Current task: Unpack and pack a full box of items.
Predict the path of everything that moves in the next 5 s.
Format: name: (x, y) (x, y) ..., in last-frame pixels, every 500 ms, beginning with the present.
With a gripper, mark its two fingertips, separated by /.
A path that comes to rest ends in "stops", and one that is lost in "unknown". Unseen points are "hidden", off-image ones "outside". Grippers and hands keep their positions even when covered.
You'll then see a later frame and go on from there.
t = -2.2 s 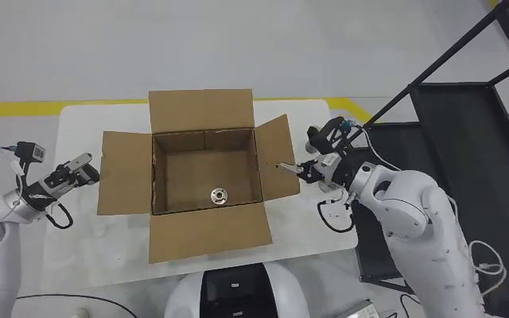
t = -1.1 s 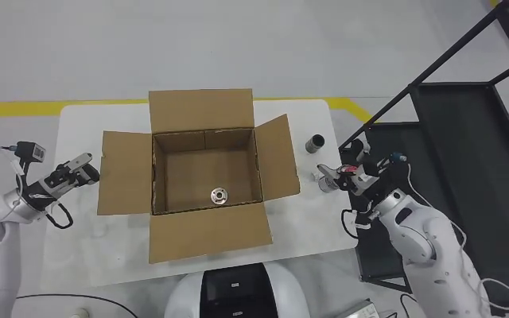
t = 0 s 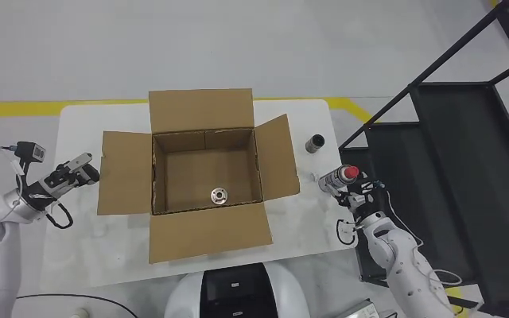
blue WD-40 spray can: (337, 178) (337, 176) (334, 169) (320, 163) (305, 158) (302, 157) (245, 165) (220, 170) (209, 174) (200, 178) (181, 181)
robot's right gripper: (324, 186)/(360, 174) (321, 181)/(354, 172) (323, 166)/(342, 161) (320, 138)/(338, 129) (291, 158)/(306, 145) (291, 158)/(306, 145) (235, 168)/(248, 153) (197, 181)/(213, 172) (197, 175)/(215, 168) (189, 179)/(219, 166) (175, 165)/(202, 139)

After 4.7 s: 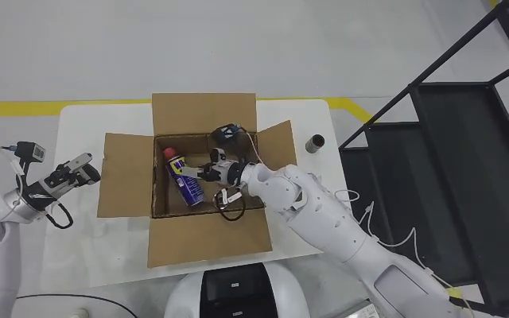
short metal pipe: (315, 144) (315, 144) (315, 144) (315, 144) (315, 144) (315, 144) (315, 144) (315, 144) (314, 144) (305, 137) (294, 128)
robot's right gripper: (181, 172)/(213, 157) (194, 155)/(213, 125) (286, 146)/(308, 115) (323, 148)/(352, 131) (316, 150)/(353, 129) (302, 154)/(338, 135) (301, 148)/(337, 135) (298, 147)/(334, 138) (303, 143)/(322, 139) (307, 125)/(322, 122) (306, 109)/(323, 101)

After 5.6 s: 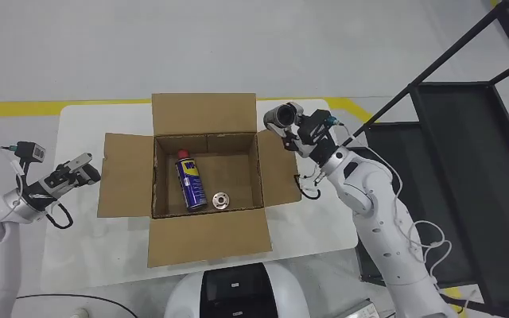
short metal pipe: (280, 117) (272, 123) (263, 130) (211, 148) (212, 165) (213, 168) (214, 172) stops
robot's left gripper: (99, 168)/(88, 156) (99, 168)/(88, 156) (99, 168)/(88, 156) (99, 168)/(88, 156) (99, 168)/(88, 156) (99, 168)/(88, 156) (99, 168)/(88, 156) (99, 168)/(88, 156) (99, 168)/(88, 156) (101, 170)/(91, 157) (128, 163)/(113, 156)
robot's right gripper: (268, 123)/(283, 108) (266, 129)/(281, 114) (250, 138)/(263, 121) (201, 159)/(210, 141) (207, 176)/(212, 160) (207, 179)/(213, 159) (189, 185)/(199, 139) (200, 165)/(223, 119) (229, 154)/(258, 112) (229, 152)/(258, 113) (298, 134)/(318, 126)

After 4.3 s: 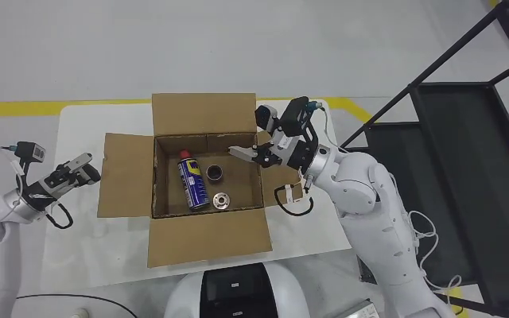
clear tape strip: hidden (307, 176) (307, 176) (290, 170) (272, 163) (262, 159) (263, 158) (264, 157) (262, 157) (260, 157) (266, 145)
robot's left gripper: (99, 168)/(88, 156) (120, 169)/(111, 158) (147, 163)/(128, 159) (166, 166)/(156, 159) (163, 165)/(152, 157) stops
robot's right gripper: (229, 154)/(258, 112) (267, 138)/(290, 119) (303, 175)/(321, 169) (281, 190)/(297, 183) (242, 208)/(254, 190) (251, 188)/(265, 172) (268, 157)/(287, 158) (257, 156)/(272, 157) (259, 157)/(262, 158) (247, 158)/(252, 160) (247, 130)/(250, 137)

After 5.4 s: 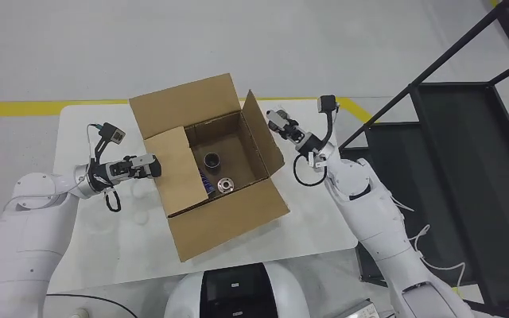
clear tape strip: (274, 133) (282, 132) (274, 133) (262, 131) (253, 128) (251, 127) stops
robot's left gripper: (163, 165)/(152, 157) (163, 165)/(152, 157) (163, 165)/(152, 157) (163, 165)/(152, 157) (163, 165)/(152, 157) (163, 165)/(152, 157) (163, 165)/(152, 157) (163, 165)/(152, 157) (171, 150)/(161, 145) (181, 136)/(167, 128) (174, 132)/(157, 124)
robot's right gripper: (269, 114)/(272, 117) (278, 106)/(294, 106) (297, 114)/(324, 117) (274, 130)/(283, 126) (223, 171)/(238, 158) (218, 184)/(237, 167) (234, 136)/(256, 130) (234, 117)/(263, 122) (241, 125)/(266, 124) (253, 131)/(279, 126) (240, 165)/(263, 160)

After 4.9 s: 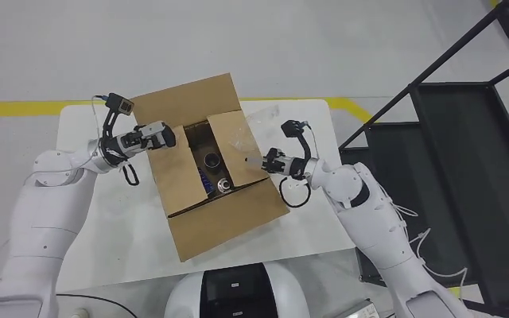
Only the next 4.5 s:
brown cardboard box: (208, 164) (186, 166) (175, 167) (175, 167) (175, 167) (175, 167) (175, 167) (175, 167) (179, 165) (182, 164)
blue WD-40 spray can: (193, 173) (178, 173) (164, 175) (160, 176) (162, 175) (164, 175) (168, 175) (173, 174) (176, 173) (177, 172)
short metal pipe: (212, 161) (195, 164) (185, 165) (185, 165) (185, 165) (185, 165) (185, 165) (185, 165) (188, 164) (190, 163)
round metal flange: (225, 185) (207, 190) (196, 192) (196, 192) (196, 192) (196, 192) (196, 192) (196, 192) (200, 190) (204, 188)
clear tape strip: (251, 127) (236, 135) (225, 139) (224, 139) (224, 138) (224, 138) (225, 135) (247, 121) (293, 109) (311, 114)
robot's left gripper: (177, 133)/(161, 125) (171, 133)/(155, 124) (177, 126)/(163, 119) (194, 125)/(189, 115) (197, 126)/(194, 115) (198, 128)/(193, 118) (197, 130)/(191, 119) (197, 133)/(194, 122) stops
robot's right gripper: (245, 160)/(268, 156) (220, 174)/(241, 166) (225, 160)/(243, 152) (232, 124)/(249, 135) (233, 111)/(254, 133) (228, 109)/(250, 133) (235, 116)/(241, 122) (251, 96)/(251, 97) (310, 89)/(310, 89) (312, 104)/(322, 122)

